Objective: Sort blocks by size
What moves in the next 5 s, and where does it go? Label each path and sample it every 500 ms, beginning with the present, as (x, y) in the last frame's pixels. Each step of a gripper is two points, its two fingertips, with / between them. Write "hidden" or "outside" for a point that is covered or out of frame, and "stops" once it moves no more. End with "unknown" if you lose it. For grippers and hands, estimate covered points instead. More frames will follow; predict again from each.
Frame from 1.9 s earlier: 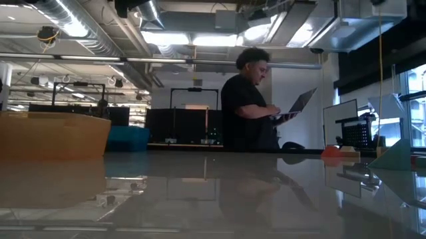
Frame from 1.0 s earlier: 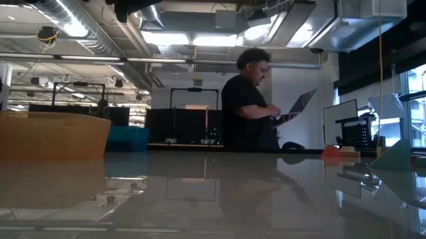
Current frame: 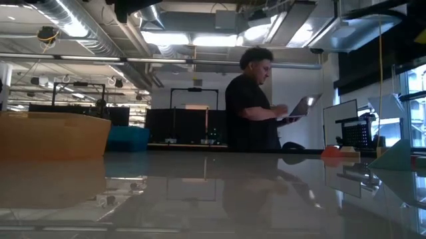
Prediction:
wooden cube block: hidden (423, 163) (424, 163) (424, 163) (347, 125) (252, 105) (168, 95) (140, 92) (134, 96) hidden hidden
robot's left gripper: outside (162, 5)/outside (162, 7)/outside (162, 6)/outside (162, 6)/outside (162, 0)/outside stops
robot's right gripper: outside outside outside outside (363, 133)/(364, 130) (215, 106)/(219, 106) (164, 99)/(169, 101) (133, 92)/(139, 95) (134, 97)/(141, 100) (134, 99)/(144, 103) (143, 79)/(153, 84)

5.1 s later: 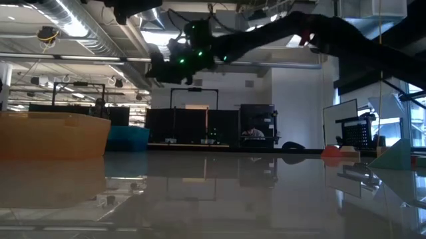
robot's left gripper: (162, 2)/outside (162, 3)/outside (162, 3)/outside (162, 6)/outside (161, 18)/(161, 6) (162, 15)/(162, 3) (162, 14)/(162, 3) (162, 14)/(162, 3) (162, 15)/(162, 3) (162, 13)/(162, 2) (162, 11)/outside
robot's right gripper: (148, 75)/(158, 80) (188, 42)/(195, 45) (229, 24)/(232, 30) (269, 21)/(269, 25) (355, 56)/(357, 61) outside outside outside outside outside outside

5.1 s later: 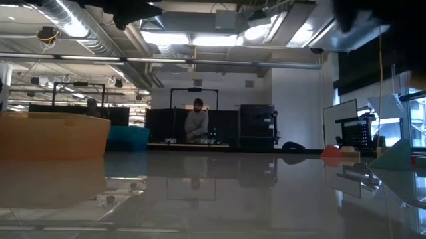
wooden cube block: (417, 78) (282, 87) (205, 94) (174, 92) (142, 90) (135, 91) (135, 92) (135, 93) hidden hidden hidden
robot's left gripper: (162, 11)/outside (162, 12)/outside (162, 11)/outside (163, 2)/outside outside outside outside outside outside stops
robot's right gripper: outside/(421, 83) (279, 88)/(280, 89) (199, 92)/(204, 94) (163, 82)/(169, 86) (138, 87)/(144, 90) (128, 94)/(134, 96) (134, 96)/(140, 99) (130, 96)/(143, 101) (141, 89)/(154, 92) (163, 84)/(174, 85) (189, 72)/(198, 74)

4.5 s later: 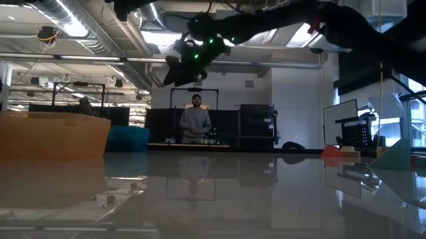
robot's left gripper: outside outside outside outside (162, 4)/outside stops
robot's right gripper: (163, 84)/(174, 85) (189, 72)/(198, 74) (236, 64)/(242, 70) (283, 54)/(281, 67) (371, 61)/(364, 75) outside outside outside outside outside (297, 97)/(296, 102)

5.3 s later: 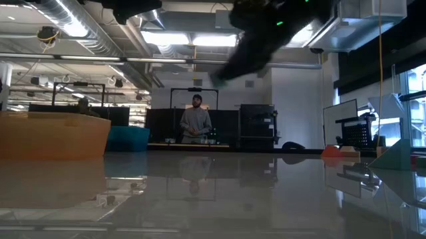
small green block: (218, 79) (184, 82) (151, 84) (133, 87) (135, 90) hidden hidden hidden hidden hidden hidden
robot's left gripper: (162, 4)/outside (163, 1)/outside outside outside outside outside outside outside outside stops
robot's right gripper: (220, 80)/(222, 83) (173, 83)/(177, 86) (145, 87)/(151, 89) (133, 90)/(139, 92) (134, 90)/(141, 93) (133, 84)/(145, 89) (161, 77)/(169, 80) (209, 53)/(214, 59) (248, 32)/(249, 38) (304, 44)/(305, 46) (372, 88)/(382, 90)

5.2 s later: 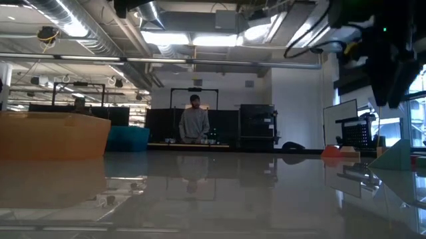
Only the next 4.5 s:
wooden triangle block: (388, 153) (388, 153) (388, 153) (388, 153) hidden hidden hidden (290, 102) (213, 73) (135, 76)
robot's right gripper: (382, 105)/(395, 107) (378, 119)/(396, 121) (371, 121)/(396, 123) (378, 152)/(405, 154) (375, 151)/(401, 154) (389, 164)/(409, 165) (389, 162)/(396, 162) (275, 88)/(278, 94) (211, 79)/(215, 83) (128, 80)/(134, 84)

